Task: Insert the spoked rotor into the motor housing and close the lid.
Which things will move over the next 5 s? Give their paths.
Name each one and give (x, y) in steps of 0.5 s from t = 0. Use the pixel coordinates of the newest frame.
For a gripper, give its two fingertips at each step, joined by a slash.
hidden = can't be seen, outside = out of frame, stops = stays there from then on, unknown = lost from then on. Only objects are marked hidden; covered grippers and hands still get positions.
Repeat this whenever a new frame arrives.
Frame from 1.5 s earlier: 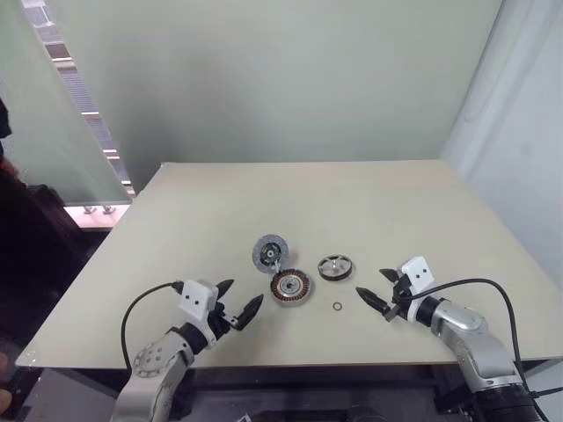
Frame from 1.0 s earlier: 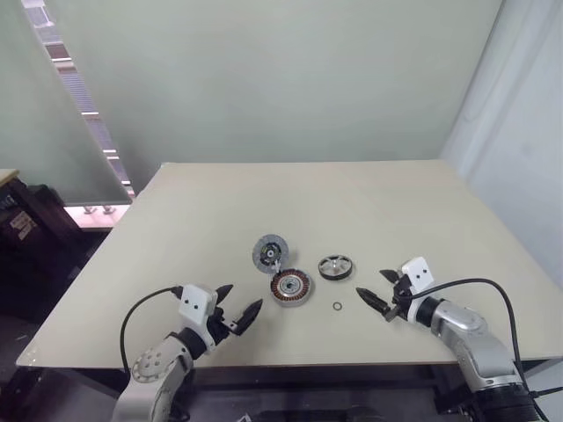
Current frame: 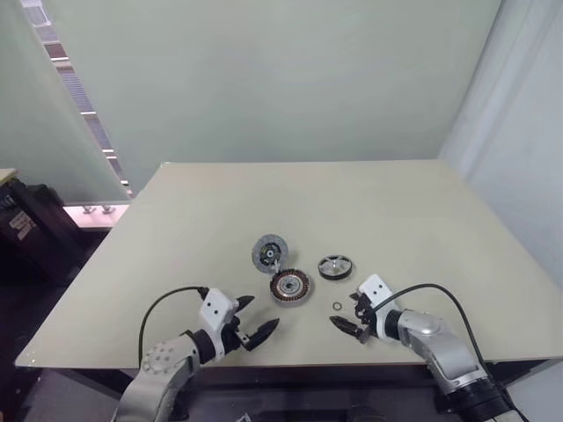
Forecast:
small black ring: (337, 306) (337, 306) (337, 306) (330, 287) (313, 279) (296, 283) (286, 285) stops
left gripper: (254, 296)/(280, 318) (256, 299)/(281, 321) (258, 302)/(282, 325) (249, 297)/(275, 318) (241, 294)/(267, 313) (235, 294)/(263, 312) (232, 293)/(260, 311) stops
right gripper: (329, 317)/(349, 295) (331, 313)/(344, 299) (333, 309)/(339, 302) (326, 290)/(331, 283) (310, 282)/(315, 276) (294, 286)/(299, 279) (285, 288)/(289, 282) stops

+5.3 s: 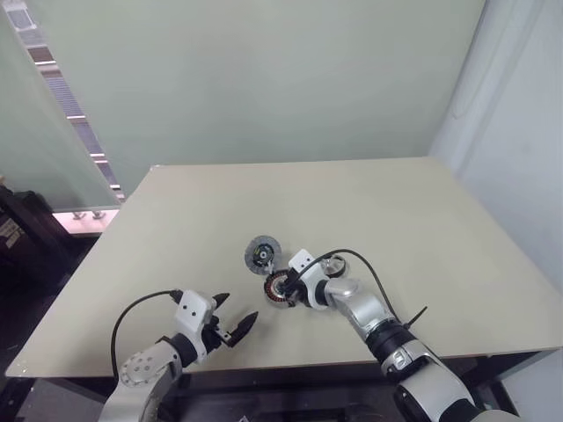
spoked metal rotor: (330, 267) (330, 267) (330, 267) (330, 267) (330, 267) hidden hidden (327, 266) (326, 265) (317, 260) (300, 269)
left gripper: (230, 294)/(259, 311) (230, 294)/(259, 312) (230, 294)/(259, 312) (231, 292)/(259, 311) (231, 291)/(259, 309) (235, 287)/(263, 306) (239, 287)/(266, 307) stops
right gripper: (281, 288)/(284, 282) (278, 291)/(286, 279) (276, 293)/(288, 276) (277, 291)/(287, 277) (280, 287)/(283, 282) (284, 256)/(304, 246) (302, 260)/(315, 256) (319, 264)/(326, 266) (331, 265)/(334, 269) (327, 260)/(330, 265) (311, 269)/(314, 275)

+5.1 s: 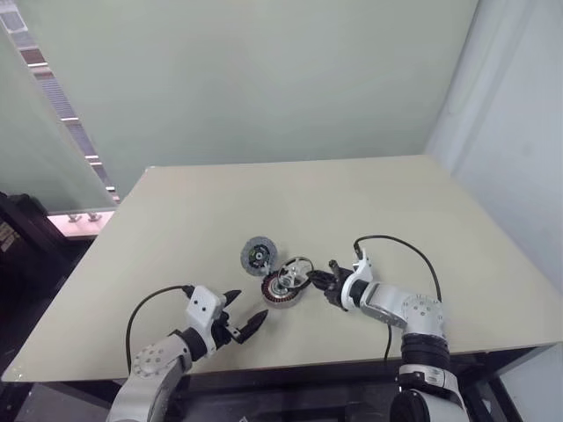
spoked metal rotor: (296, 273) (285, 280) (279, 282) stops
right gripper: (307, 273)/(311, 279) (295, 279)/(298, 284) (289, 280)/(292, 286) (280, 270)/(284, 276) (285, 273)/(290, 275) (287, 284)/(291, 277) (288, 296)/(293, 278) (290, 311)/(294, 276) (290, 308)/(292, 273) stops

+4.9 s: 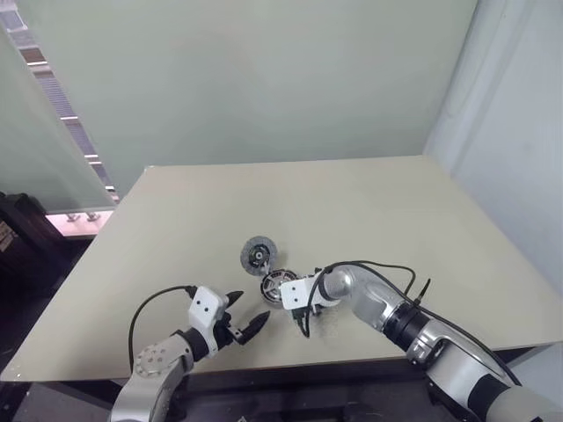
spoked metal rotor: (280, 287) (289, 277) (293, 285) (301, 296) (303, 301) (302, 301) (301, 302) (301, 302) (300, 301) stops
motor housing with copper coils: (281, 289) (289, 280) (294, 288) (302, 299) (304, 303) (303, 304) (302, 305) (302, 305) (300, 303) stops
round grey motor lid: (259, 256) (296, 243) (303, 250) (321, 263) (327, 269) (326, 270) (325, 270) (325, 271) (312, 276) (299, 281) (290, 286)
left gripper: (244, 292)/(270, 311) (245, 290)/(271, 309) (245, 291)/(272, 310) (243, 298)/(269, 317) (242, 303)/(268, 321) (242, 302)/(269, 320) (242, 300)/(269, 318) stops
right gripper: (288, 306)/(291, 276) (290, 303)/(294, 268) (294, 308)/(297, 271) (296, 318)/(307, 280) (293, 320)/(311, 284) (311, 321)/(323, 286) (330, 321)/(336, 288) (349, 317)/(350, 285) (338, 311)/(341, 279) (327, 305)/(331, 274) (310, 293)/(318, 264)

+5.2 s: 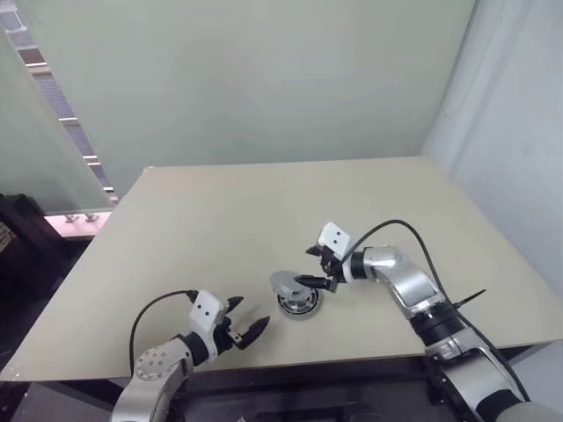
round grey motor lid: (290, 286) (290, 286) (290, 286) (290, 286) (291, 285) (298, 281) (303, 281) (299, 288) stops
right gripper: (294, 279)/(305, 251) (293, 284)/(305, 257) (309, 324)/(314, 290) (309, 347)/(312, 309) (305, 331)/(307, 294) (300, 320)/(307, 282) (293, 321)/(308, 284) (288, 326)/(304, 292) (275, 337)/(291, 300) (277, 286)/(296, 261) (286, 298)/(305, 275)

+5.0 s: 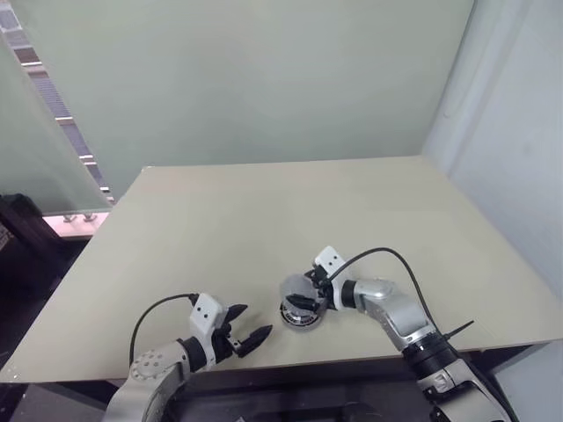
round grey motor lid: (299, 291) (298, 296) (297, 301) (299, 306) (301, 308) stops
left gripper: (247, 306)/(273, 325) (247, 304)/(272, 325) (247, 303)/(273, 324) (251, 307)/(271, 323) (260, 310)/(264, 315) (264, 310)/(266, 313) (278, 304)/(280, 307) (292, 303)/(294, 306) stops
right gripper: (286, 297)/(304, 274) (289, 303)/(305, 279) (291, 308)/(305, 284) (292, 314)/(305, 289) (293, 316)/(305, 290) (294, 317)/(304, 291) (295, 317)/(304, 291) (295, 322)/(304, 296) (300, 310)/(309, 294) (308, 295)/(316, 296) (304, 299)/(324, 311)

